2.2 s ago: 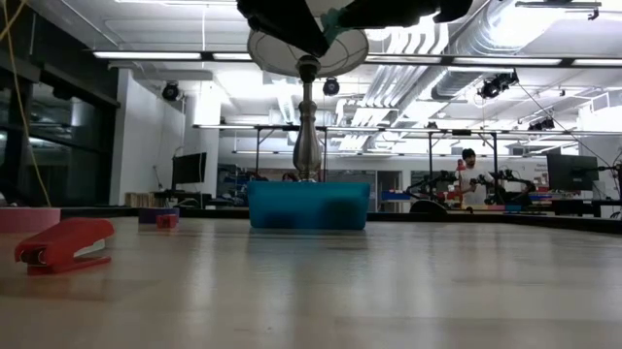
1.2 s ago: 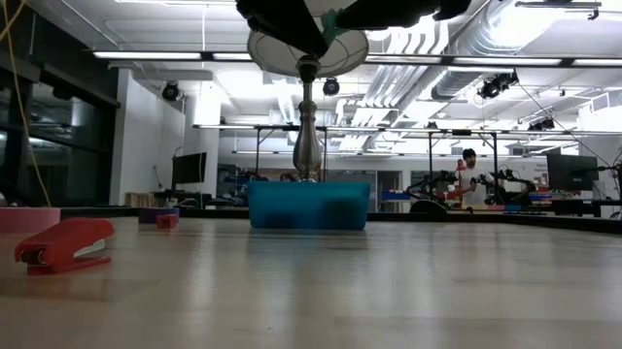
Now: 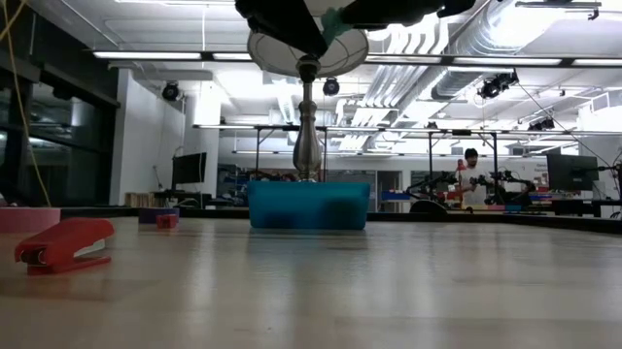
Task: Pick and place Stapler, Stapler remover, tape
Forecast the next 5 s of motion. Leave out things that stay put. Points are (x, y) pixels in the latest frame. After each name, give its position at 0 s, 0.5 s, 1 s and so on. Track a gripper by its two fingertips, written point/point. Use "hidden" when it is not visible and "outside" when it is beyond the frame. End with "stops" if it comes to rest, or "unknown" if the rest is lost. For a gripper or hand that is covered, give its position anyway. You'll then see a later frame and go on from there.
teal staple remover: (334, 25) (334, 25) (334, 25) (354, 59) (420, 85) hidden hidden hidden hidden hidden hidden
robot's left gripper: (320, 51)/(322, 49) (320, 52)/(322, 50) (320, 52)/(322, 50) (316, 55)/(325, 47) (280, 86)/(283, 80) (261, 96)/(252, 99) (228, 110)/(204, 116) (200, 100)/(165, 109) (180, 69)/(153, 75) (176, 64)/(149, 71) (172, 65)/(145, 73)
robot's right gripper: (340, 18)/(330, 22) (338, 13)/(329, 16) (336, 13)/(331, 16) (337, 27)/(333, 30) (407, 79)/(403, 85) (581, 37)/(569, 57) outside outside outside outside outside

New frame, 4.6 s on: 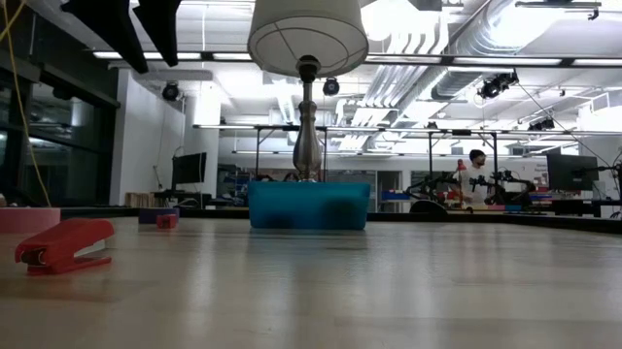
robot's left gripper: (174, 65)/(148, 72) (171, 65)/(145, 73) (152, 75)/(132, 83) (150, 130)/(140, 134) (154, 154)/(166, 155) (159, 177)/(178, 178) (151, 189)/(173, 191) (159, 191)/(182, 192) (152, 191)/(176, 192) (142, 191)/(173, 193) (135, 194)/(171, 197)
robot's right gripper: outside outside outside (485, 90)/(489, 114) (435, 128)/(441, 135) (423, 134)/(433, 138) (419, 131)/(429, 136) (410, 124)/(418, 130) stops

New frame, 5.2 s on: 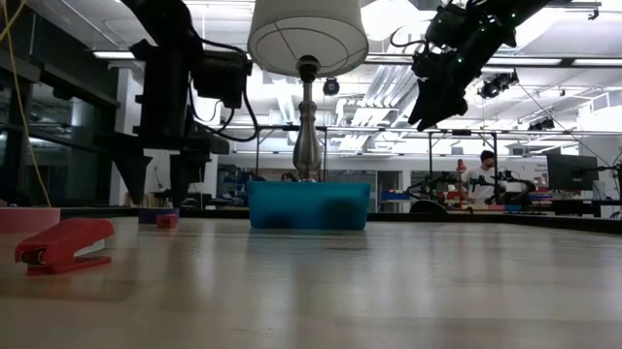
robot's left gripper: (140, 203)/(175, 207) (141, 204)/(177, 208) (140, 205)/(176, 208) (145, 205)/(184, 207) (150, 214)/(189, 217) (146, 220)/(188, 224) (152, 224)/(195, 226) (160, 227)/(188, 227) (161, 227)/(186, 228) stops

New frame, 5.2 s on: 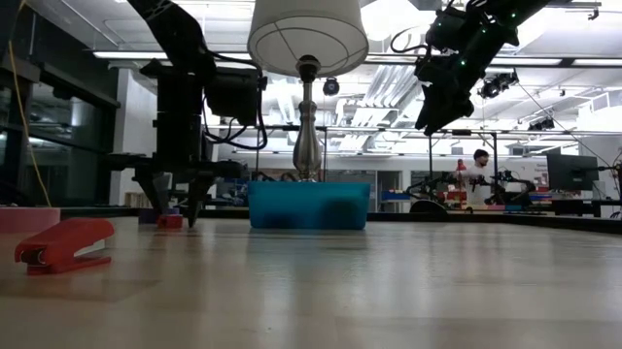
small red stapler: (170, 221) (181, 214) (193, 207) (244, 152) (323, 64) (356, 34) (357, 33) (360, 31) (369, 21) (374, 17) (402, 43)
robot's left gripper: (159, 228)/(183, 230) (164, 229)/(177, 231) (173, 226)/(182, 227) (253, 159)/(260, 159) (332, 62)/(337, 59) (361, 27)/(365, 23) (363, 25)/(367, 20) (365, 22)/(368, 18) (372, 7)/(375, 1) (375, 2)/outside outside
robot's right gripper: (416, 129)/(424, 134) (416, 129)/(424, 134) (416, 128)/(424, 133) (404, 113)/(408, 123) (378, 66)/(373, 84) (354, 37)/(351, 56) (350, 22)/(346, 41) (351, 22)/(349, 33) (358, 9)/(357, 14) (361, 9)/(359, 14) (381, 43)/(380, 47)

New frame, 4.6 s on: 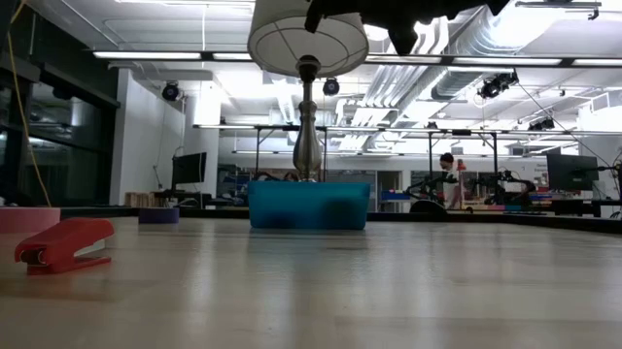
small red stapler: (375, 17) (408, 49) (488, 66) hidden hidden hidden hidden hidden hidden hidden hidden
robot's left gripper: (375, 4)/outside outside outside (266, 53)/(263, 46) (223, 98)/(216, 95) (218, 107)/(211, 105) (202, 96)/(196, 94) (190, 93)/(187, 90) (194, 92)/(189, 89) (199, 91)/(193, 89) (199, 91)/(193, 89)
robot's right gripper: (362, 12)/(361, 17) (393, 54)/(391, 59) (492, 69)/(489, 76) outside outside outside outside outside outside outside outside

